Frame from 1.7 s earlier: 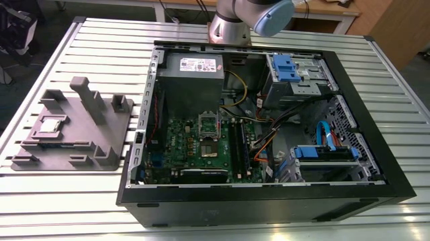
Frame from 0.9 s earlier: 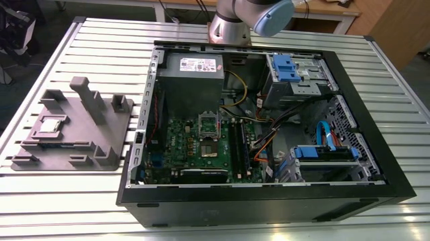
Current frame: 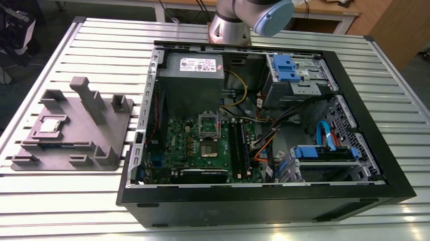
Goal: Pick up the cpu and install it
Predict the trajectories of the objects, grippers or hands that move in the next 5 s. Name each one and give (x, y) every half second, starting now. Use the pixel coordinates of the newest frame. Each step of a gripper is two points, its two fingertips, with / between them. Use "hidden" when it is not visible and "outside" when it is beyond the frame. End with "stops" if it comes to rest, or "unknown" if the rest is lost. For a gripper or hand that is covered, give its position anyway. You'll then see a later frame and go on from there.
gripper: (28, 72)/(28, 72) (26, 73)/(26, 73) (23, 75)/(23, 75) (23, 79)/(23, 79) (24, 85)/(23, 85) (25, 90)/(24, 90) (26, 95)/(26, 95) (28, 99)/(28, 99) (30, 103)/(30, 103) (31, 107)/(31, 107) (32, 109)/(32, 109)

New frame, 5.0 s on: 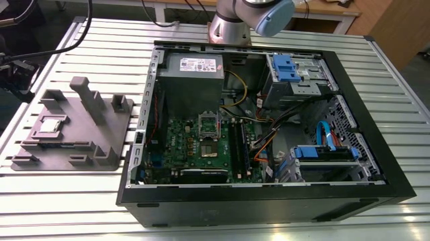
gripper: (32, 109)/(32, 109) (32, 109)/(32, 109) (34, 111)/(34, 111) (36, 114)/(36, 114) (38, 117)/(38, 117) (39, 118)/(39, 118) stops

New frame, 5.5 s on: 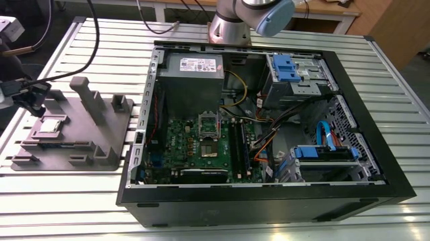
gripper: (44, 123)/(44, 123) (46, 125)/(46, 125) (47, 127)/(47, 127) (48, 129)/(48, 129) (48, 129)/(48, 129) (51, 129)/(45, 129) (56, 129)/(39, 128) (57, 129)/(38, 128) (59, 130)/(39, 130) stops

